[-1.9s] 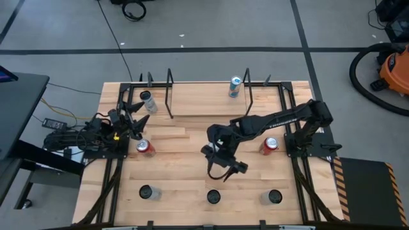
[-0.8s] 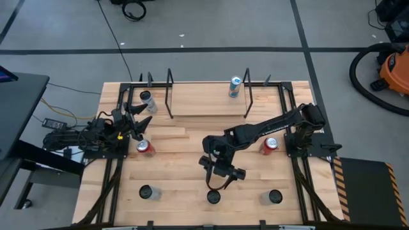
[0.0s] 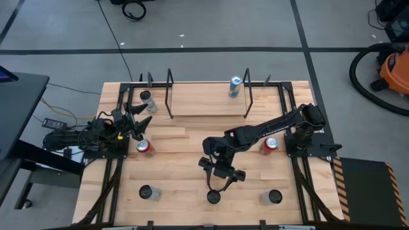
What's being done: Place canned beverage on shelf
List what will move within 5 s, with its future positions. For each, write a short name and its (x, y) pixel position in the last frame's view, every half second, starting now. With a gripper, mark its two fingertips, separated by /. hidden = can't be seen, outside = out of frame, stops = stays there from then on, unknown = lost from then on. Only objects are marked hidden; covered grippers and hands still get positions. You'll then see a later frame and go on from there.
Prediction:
silver can with black lid: (213, 196) (213, 196) (213, 196) (213, 196) (213, 196) (213, 196) (213, 196) (213, 196) (199, 160) (192, 115) (205, 78)
robot's right gripper: (224, 192)/(208, 186) (225, 196)/(209, 190) (224, 199)/(208, 194) (223, 201)/(207, 196) (222, 202)/(206, 196) (222, 203)/(206, 197) (219, 205)/(205, 199) (218, 203)/(205, 198) (205, 183)/(194, 174) (189, 115)/(186, 102) (203, 72)/(205, 61)

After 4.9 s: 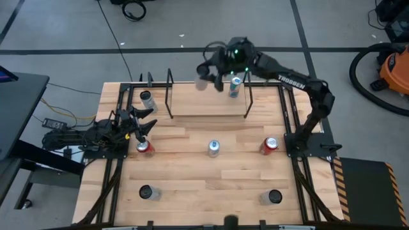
silver can with black lid: (202, 77) (215, 80) (214, 88) (216, 87) stops
robot's right gripper: (200, 77)/(201, 65) (210, 75)/(213, 67) (210, 84)/(213, 75) (212, 84)/(215, 75) (215, 81)/(218, 73) (216, 82)/(219, 74) (217, 82)/(221, 73) (217, 83)/(220, 74) (214, 83)/(218, 72) (214, 76)/(217, 67) (224, 109)/(215, 94)

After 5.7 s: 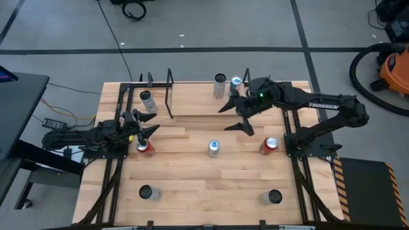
red soda can: (268, 146) (268, 146) (268, 146) (268, 146) (268, 146) (268, 146) (268, 146) (268, 146) (266, 146) (253, 138) (228, 119)
robot's right gripper: (224, 129)/(218, 112) (253, 130)/(252, 114) (268, 132)/(270, 118) (270, 142)/(272, 129) (272, 147)/(274, 134) (272, 147)/(275, 134) (272, 149)/(274, 135) (272, 151)/(273, 137) (269, 151)/(272, 139) (257, 149)/(261, 139) (231, 127)/(236, 117)

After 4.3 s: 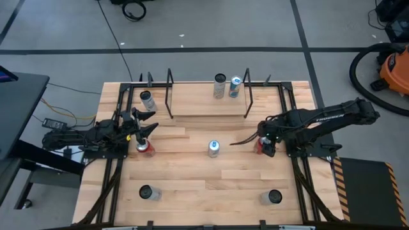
red soda can: (263, 145) (238, 126) (215, 109) (200, 94) (203, 91) (203, 94) (201, 96) (201, 97) (202, 99) stops
robot's left gripper: (156, 113)/(158, 123) (155, 111)/(158, 122) (154, 111)/(157, 121) (154, 111)/(157, 122) (151, 105)/(156, 115) (149, 102)/(155, 112) stops
robot's right gripper: (262, 150)/(267, 139) (243, 138)/(248, 128) (214, 109)/(220, 98) (200, 98)/(207, 88) (203, 95)/(210, 87) (201, 101)/(207, 91) (200, 102)/(206, 92) (200, 103)/(206, 93) (200, 104)/(206, 94) (199, 104)/(206, 93) (195, 101)/(201, 90)

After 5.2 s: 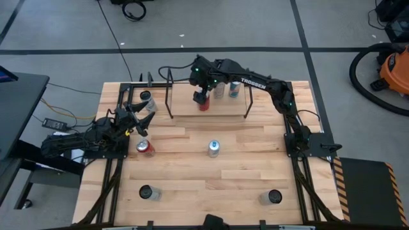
red soda can: (203, 101) (203, 101) (203, 101) (203, 100) (204, 100) (204, 100) (203, 98) (203, 95) stops
robot's right gripper: (194, 98)/(199, 86) (201, 101)/(200, 87) (203, 103)/(202, 90) (202, 102)/(202, 89) (204, 101)/(204, 88) (204, 103)/(204, 90) (200, 98)/(203, 88) (198, 91)/(205, 82) stops

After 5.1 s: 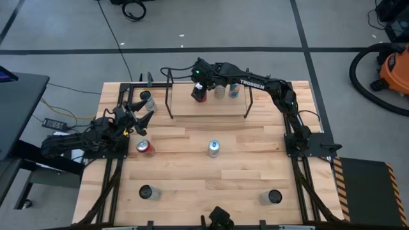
robot's right gripper: (196, 92)/(204, 81) (197, 94)/(201, 81) (197, 93)/(200, 81) (194, 90)/(196, 77) (196, 91)/(198, 78) (198, 93)/(200, 80) (197, 90)/(202, 82) stops

